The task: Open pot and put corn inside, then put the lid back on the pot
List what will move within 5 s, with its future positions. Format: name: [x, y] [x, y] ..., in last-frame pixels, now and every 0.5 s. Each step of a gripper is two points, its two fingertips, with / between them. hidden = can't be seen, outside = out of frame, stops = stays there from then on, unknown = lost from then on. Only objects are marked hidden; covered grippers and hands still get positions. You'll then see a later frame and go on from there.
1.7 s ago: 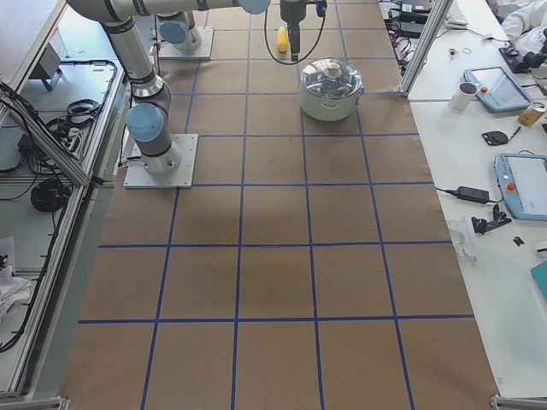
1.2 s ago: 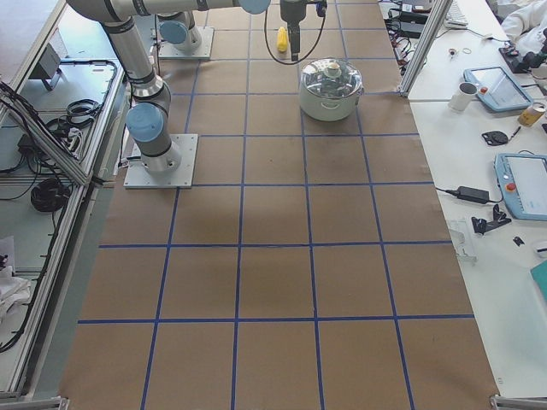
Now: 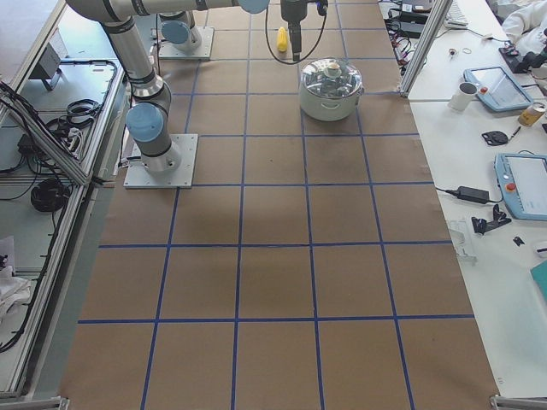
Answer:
glass pot lid: [331, 78] [331, 78] [331, 78] [331, 78] [331, 78] [331, 78] [331, 78] [331, 78] [328, 76] [319, 68] [310, 60]
robot's left gripper: outside outside outside outside [284, 1]/[302, 3] [275, 14]/[293, 17] [268, 29]/[285, 32] [276, 35]/[293, 35] [274, 41]/[291, 41] [272, 44]/[289, 44] [276, 45]/[287, 45]
robot's right gripper: [294, 47]/[297, 62] [293, 48]/[296, 62] [290, 47]/[292, 62] [293, 49]/[295, 64] [326, 53]/[326, 68] [336, 58]/[336, 73] [335, 64]/[335, 78] [335, 65]/[336, 78] [335, 69]/[335, 77] [337, 60]/[338, 68] [322, 44]/[324, 52]

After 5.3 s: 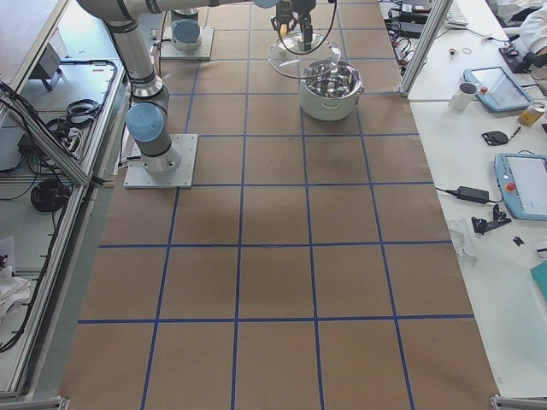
glass pot lid: [304, 56] [299, 56] [294, 57] stops
yellow corn cob: [284, 29] [297, 18] [311, 7] [323, 5] [335, 21] [341, 41] [344, 58] [340, 64] [336, 70] [333, 75] [333, 79]
robot's left gripper: [278, 44]/[285, 44] [281, 37]/[287, 36] [302, 6]/[308, 5] [313, 7]/[319, 5] [329, 26]/[335, 24] [340, 43]/[347, 41] [340, 60]/[346, 58] [336, 66]/[343, 63] [331, 70]/[338, 68] [328, 77]/[334, 75] [327, 81]/[334, 79]
robot's right gripper: [308, 43]/[310, 51] [295, 44]/[297, 52] stops

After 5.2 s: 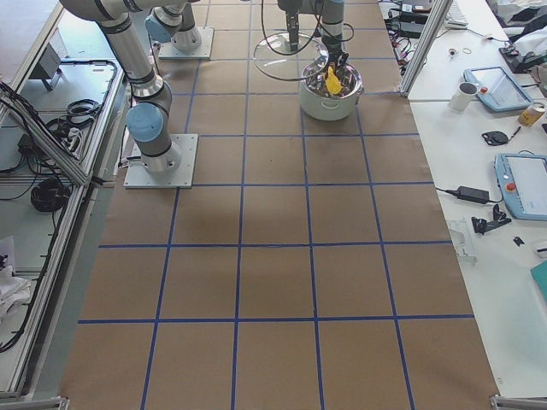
glass pot lid: [291, 56] [291, 56] [291, 56] [298, 56] [311, 55] [323, 53] [328, 58] [331, 65] [334, 72] stops
robot's left gripper: [327, 82]/[333, 80] [327, 83]/[334, 82] [324, 83]/[336, 80] [321, 79]/[341, 74] [322, 63]/[343, 58] [321, 26]/[343, 22] [303, 10]/[323, 10] [301, 3]/[319, 7] outside/[316, 4] outside outside
robot's right gripper: [294, 44]/[295, 52] [294, 44]/[295, 52] [294, 43]/[295, 52] [295, 43]/[296, 52] [299, 44]/[299, 53] [325, 42]/[325, 50] [333, 46]/[333, 54] [338, 57]/[338, 65] [339, 63]/[339, 71] [338, 67]/[337, 75] [336, 68]/[336, 76]

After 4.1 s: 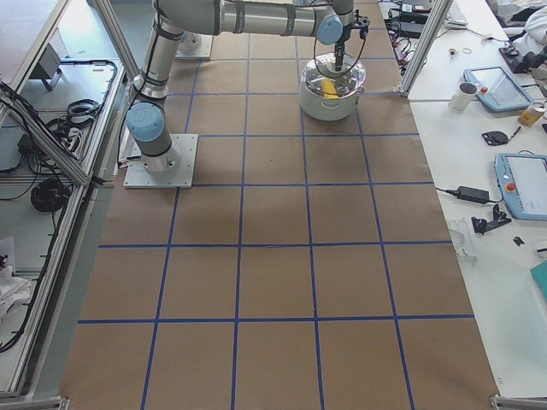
robot's left gripper: outside/[314, 1] outside outside outside outside stops
robot's right gripper: [339, 64]/[339, 72] [337, 67]/[337, 75] [336, 68]/[336, 76] [336, 69]/[336, 76] [336, 69]/[335, 77] [337, 70]/[336, 77] [336, 71]/[335, 79] [336, 71]/[335, 79] [337, 68]/[335, 80] [335, 55]/[333, 70] [301, 42]/[297, 56]

